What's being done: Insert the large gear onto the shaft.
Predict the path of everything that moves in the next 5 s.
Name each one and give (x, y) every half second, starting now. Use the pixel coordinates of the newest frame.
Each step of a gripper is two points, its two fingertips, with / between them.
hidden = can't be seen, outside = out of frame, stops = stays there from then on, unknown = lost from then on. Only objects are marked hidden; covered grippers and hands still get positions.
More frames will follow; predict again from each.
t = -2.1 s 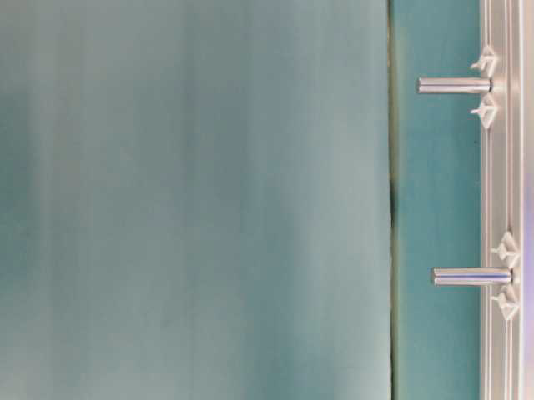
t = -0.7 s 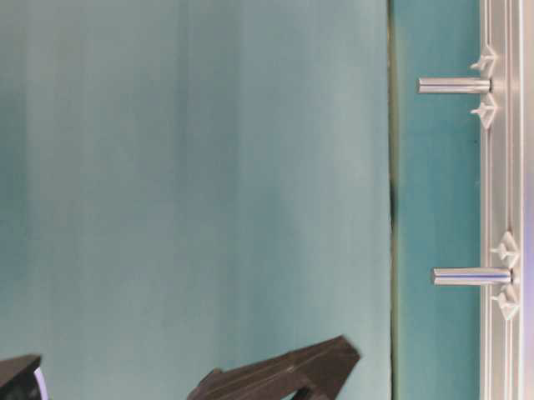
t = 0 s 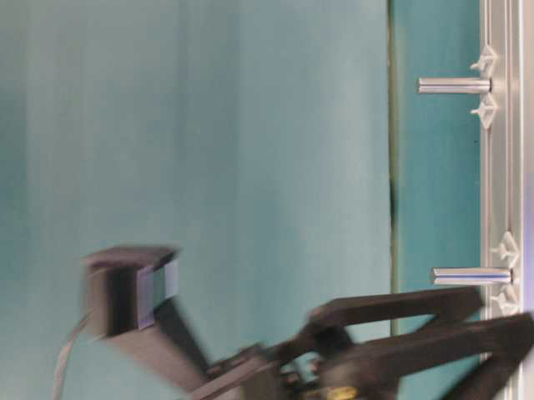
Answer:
large blue gear: hidden hidden hidden hidden hidden hidden (532, 258) (456, 162) (410, 119) (424, 94) (426, 84)
black robot gripper: (532, 323)/(480, 297) (532, 333)/(532, 300) (532, 321)/(532, 293) (532, 321)/(532, 286) (532, 322)/(532, 287) (532, 308)/(532, 277) (532, 263)/(530, 244) (455, 165)/(424, 159) (403, 120)/(380, 118) (420, 90)/(399, 89) (423, 79)/(403, 79)

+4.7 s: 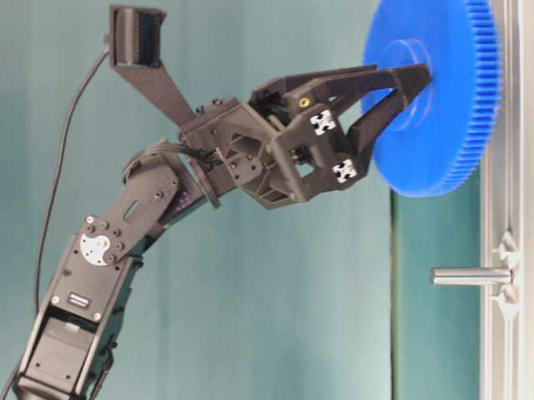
large blue gear: (432, 80) (421, 88) (423, 83) (425, 80) (426, 79) (428, 78) (430, 79) (429, 81) (438, 84) (476, 86) (476, 86)
black robot gripper: (429, 73)/(409, 73) (418, 82)/(399, 83) (422, 74)/(404, 77) (424, 68)/(406, 73) (425, 64)/(407, 71) (426, 60)/(409, 69) (424, 62)/(409, 70) (414, 69)/(403, 74) (402, 74)/(395, 76) (379, 82)/(373, 83) (337, 121)/(331, 123)

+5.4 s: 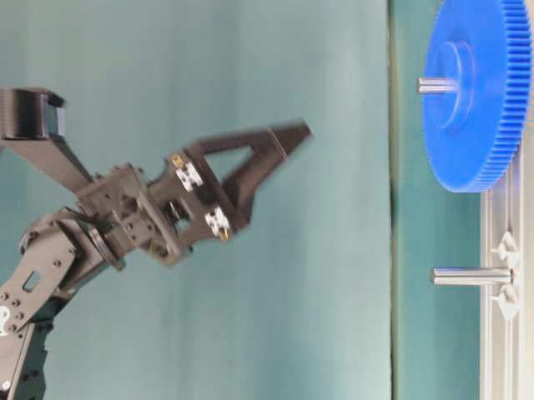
black robot gripper: (309, 128)/(305, 130) (343, 108)/(339, 109) (377, 87)/(373, 88) (304, 86)/(300, 88) (294, 78)/(290, 80) (301, 81)/(297, 83) (355, 104)/(351, 106) (297, 161)/(292, 161) (270, 244)/(266, 241) (261, 292)/(257, 288) (252, 324)/(245, 318)

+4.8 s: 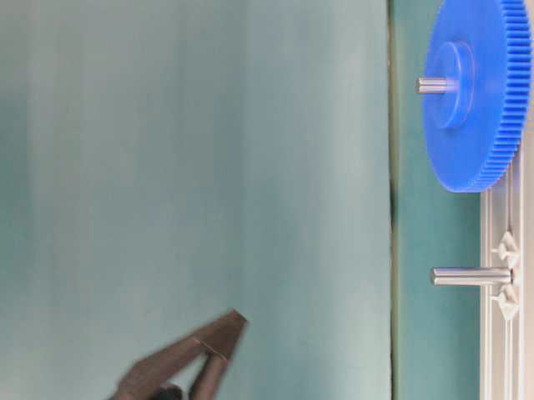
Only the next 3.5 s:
black robot gripper: (243, 318)/(237, 313) (266, 333)/(258, 326) (269, 343)/(261, 337) (262, 356)/(253, 350) outside outside outside outside

